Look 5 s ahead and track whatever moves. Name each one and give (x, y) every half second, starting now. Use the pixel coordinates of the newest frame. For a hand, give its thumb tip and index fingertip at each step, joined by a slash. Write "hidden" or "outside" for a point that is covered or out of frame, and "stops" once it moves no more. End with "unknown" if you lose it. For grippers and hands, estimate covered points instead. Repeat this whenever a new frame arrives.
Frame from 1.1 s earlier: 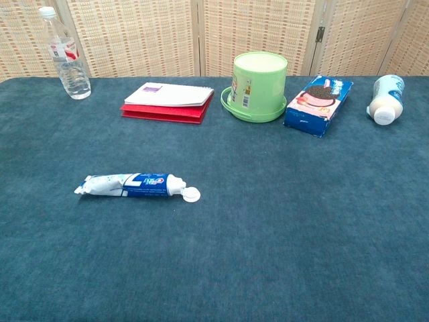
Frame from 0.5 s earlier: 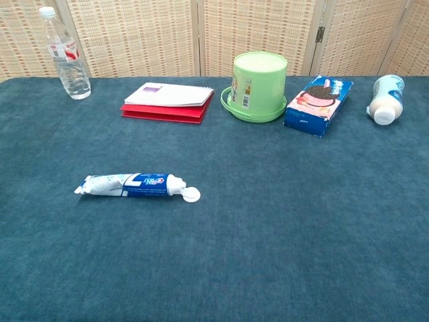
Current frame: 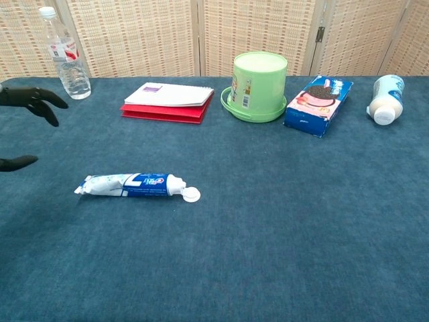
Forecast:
blue and white toothpaste tube: (134, 185) (134, 185) (134, 185) (134, 185) (133, 182) (137, 155) (166, 118) (193, 90) (194, 92) (178, 115) (171, 105)
left robot hand: (36, 158)/(67, 107) (102, 190)/(134, 134) (116, 198)/(138, 166) (122, 197)/(135, 174) (126, 191)/(133, 170) (127, 164)/(135, 142) (153, 129)/(161, 102) (174, 106)/(183, 72) (174, 108)/(185, 73) (161, 129)/(172, 96) (156, 122)/(163, 87)
right robot hand: outside outside outside outside outside outside (391, 115)/(345, 1) (325, 100)/(308, 0) (280, 95)/(286, 0) (264, 80)/(276, 0) (256, 54)/(261, 1)

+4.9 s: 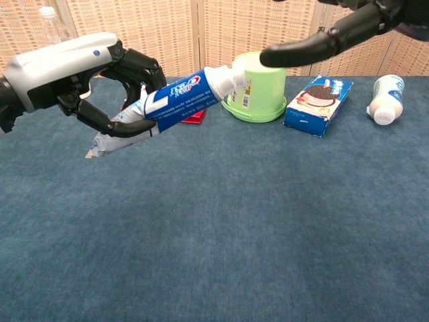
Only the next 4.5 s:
blue and white toothpaste tube: (169, 108) (180, 95) (188, 74) (192, 70) (192, 67) (187, 74) (175, 102) (152, 172) (147, 186) (147, 189)
left robot hand: (153, 123)/(162, 90) (164, 114)/(169, 78) (173, 95)/(176, 58) (178, 91)/(181, 55) (179, 88)/(183, 51) (173, 91)/(177, 56) (163, 116)/(168, 86) (144, 179)/(158, 152) (122, 178)/(150, 130) (69, 146)/(90, 97)
right robot hand: (262, 58)/(267, 0) (233, 38)/(237, 3) (209, 34)/(222, 7) (188, 34)/(209, 6) (178, 29)/(202, 1) (180, 51)/(202, 12) (232, 28)/(245, 0) (311, 2)/(324, 0) (351, 15)/(356, 0) (416, 74)/(386, 0)

